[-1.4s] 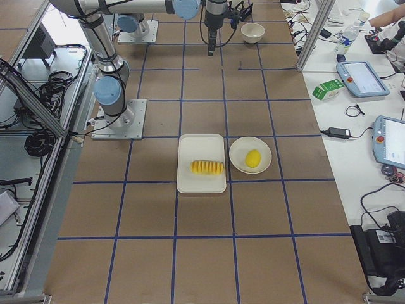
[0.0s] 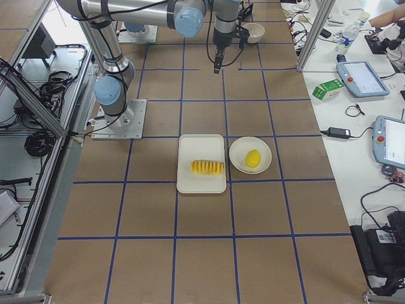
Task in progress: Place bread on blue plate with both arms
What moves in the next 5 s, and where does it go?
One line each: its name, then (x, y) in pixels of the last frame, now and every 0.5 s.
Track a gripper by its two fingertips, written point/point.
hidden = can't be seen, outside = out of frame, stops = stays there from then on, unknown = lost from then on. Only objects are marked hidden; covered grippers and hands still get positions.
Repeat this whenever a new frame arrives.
ridged yellow bread: (207, 167) (207, 167) (207, 167) (207, 167) (207, 167) (207, 167) (207, 167) (207, 167) (207, 167) (209, 160) (213, 146)
right gripper: (216, 73)/(217, 69) (217, 108)/(218, 103) (218, 142)/(219, 136) (214, 156)/(216, 150) (211, 170)/(213, 164) (209, 176)/(211, 169) (209, 175)/(211, 168) (208, 175)/(211, 167) (209, 174)/(211, 167) (211, 165)/(213, 160) (215, 150)/(217, 145)

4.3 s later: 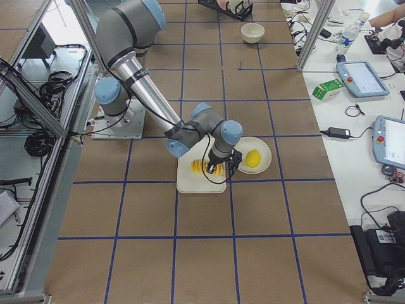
ridged yellow bread: (207, 167) (211, 153) (215, 138) (218, 117) (221, 92) (223, 72) (223, 67) (223, 62) (223, 59) (223, 61) (223, 63)
blue plate: hidden hidden (234, 32) (231, 40) (226, 55) (223, 65) stops
right gripper: (209, 173)/(211, 167) (214, 157)/(215, 152) (218, 142)/(219, 136) (221, 120)/(222, 115) (224, 93)/(225, 89) (226, 74)/(226, 70) (225, 69)/(226, 65) (225, 64)/(225, 60) (224, 61)/(224, 57) (224, 63)/(224, 59) (224, 64)/(224, 60)
left gripper: outside outside (221, 26)/(220, 25) (219, 34)/(217, 32) (215, 48)/(213, 47) (213, 58)/(211, 57) outside outside outside outside outside

